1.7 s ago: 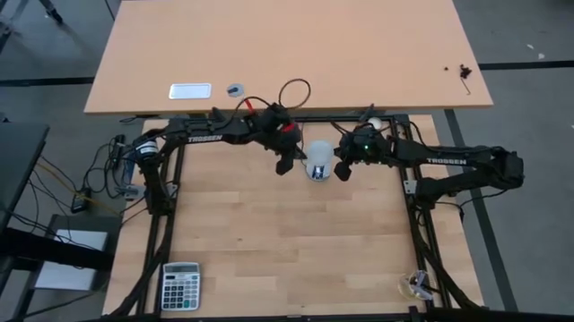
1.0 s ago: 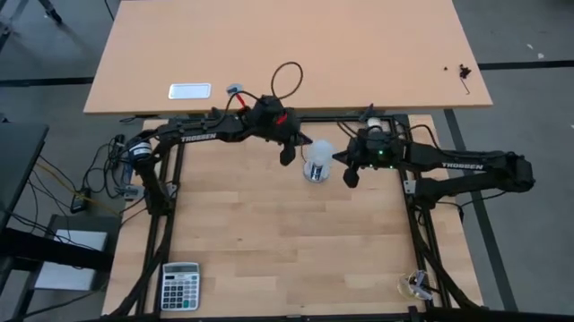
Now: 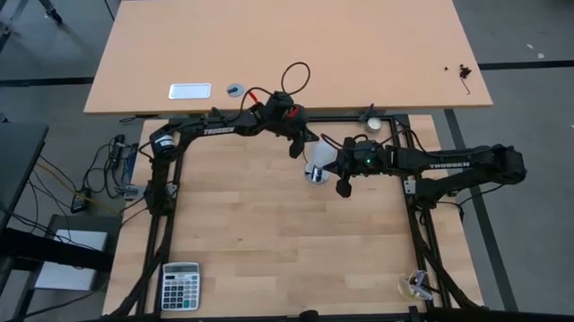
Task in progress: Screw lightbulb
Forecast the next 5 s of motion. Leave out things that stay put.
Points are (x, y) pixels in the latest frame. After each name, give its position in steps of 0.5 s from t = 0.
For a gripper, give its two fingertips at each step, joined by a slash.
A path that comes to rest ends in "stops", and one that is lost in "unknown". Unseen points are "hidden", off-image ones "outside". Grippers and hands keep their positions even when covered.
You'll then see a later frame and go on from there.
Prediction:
white lightbulb: (323, 154) (323, 152) (323, 152) (324, 152) (325, 152) (324, 152) (301, 151) (290, 151) stops
round metal lamp socket with cord: (317, 172) (320, 172) (320, 171) (320, 171) (320, 170) (320, 170) (299, 169) (289, 169) stops
robot's left gripper: (318, 139)/(318, 139) (314, 145)/(314, 145) (310, 153)/(310, 153) (310, 167)/(310, 167) (303, 160)/(303, 160) (287, 156)/(287, 156) (281, 154)/(281, 154) (281, 146)/(281, 146) (278, 135)/(278, 135) (288, 139)/(288, 139) (285, 144)/(285, 144)
robot's right gripper: (324, 169)/(324, 168) (330, 164)/(330, 163) (337, 154)/(337, 153) (342, 152)/(342, 151) (343, 166)/(343, 166) (338, 167)/(338, 167) (314, 172)/(314, 172) (303, 174)/(303, 173) (291, 177)/(291, 177) (291, 166)/(291, 166) (295, 161)/(296, 161)

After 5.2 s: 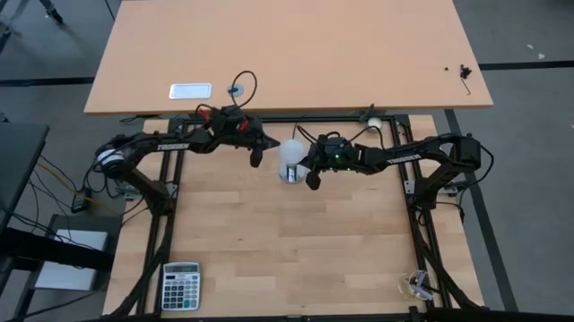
robot's left gripper: (281, 147)/(281, 147) (280, 160)/(280, 160) (279, 138)/(279, 138) (285, 139)/(285, 139) (287, 146)/(287, 146) (283, 136)/(283, 136) (284, 139)/(284, 139) (285, 145)/(285, 145) (285, 150)/(285, 150) stops
robot's right gripper: (297, 159)/(297, 159) (300, 153)/(300, 153) (300, 161)/(300, 161) (301, 166)/(301, 166) (303, 162)/(303, 162) (303, 164)/(303, 163) (300, 166)/(300, 166) (301, 163)/(301, 163) (306, 156)/(306, 155) (312, 149)/(313, 148) (312, 164)/(312, 161)

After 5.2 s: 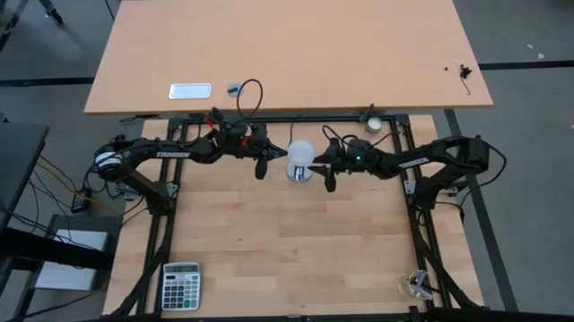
white lightbulb: (300, 153) (300, 154) (300, 152) (299, 149) (312, 147) (315, 153) (313, 158) (311, 160) stops
robot's left gripper: (287, 153)/(287, 153) (287, 152)/(287, 152) (287, 151)/(287, 151) (287, 166)/(287, 166) (284, 155)/(284, 155) (284, 151)/(284, 151) stops
robot's right gripper: (308, 167)/(309, 161) (295, 165)/(298, 152) (293, 161)/(295, 153) (293, 156)/(295, 147) (307, 157)/(311, 150) (315, 168)/(320, 164) (312, 170)/(319, 167) (307, 172)/(315, 168) (311, 174)/(317, 167) (321, 169)/(321, 165) (322, 176)/(322, 176)

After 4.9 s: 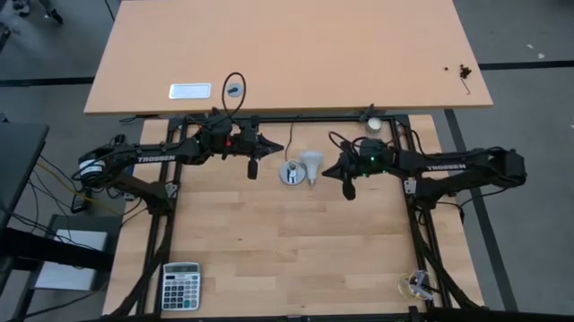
white lightbulb: (311, 165) (313, 165) (318, 165) (323, 167) (328, 169) (330, 170) (330, 169) (329, 169) (326, 168) (323, 167) (321, 166)
robot's left gripper: (283, 148)/(283, 148) (283, 147)/(283, 147) (283, 148)/(283, 148) (280, 148)/(280, 148) (270, 146)/(270, 146) (264, 148)/(264, 148) (251, 147)/(251, 147) (228, 158)/(228, 158) (216, 168)/(216, 168) (223, 170)/(223, 170) (224, 171)/(224, 171)
robot's right gripper: (322, 174)/(322, 174) (329, 183)/(329, 183) (346, 184)/(346, 184) (358, 180)/(358, 180) (357, 171)/(357, 171) stops

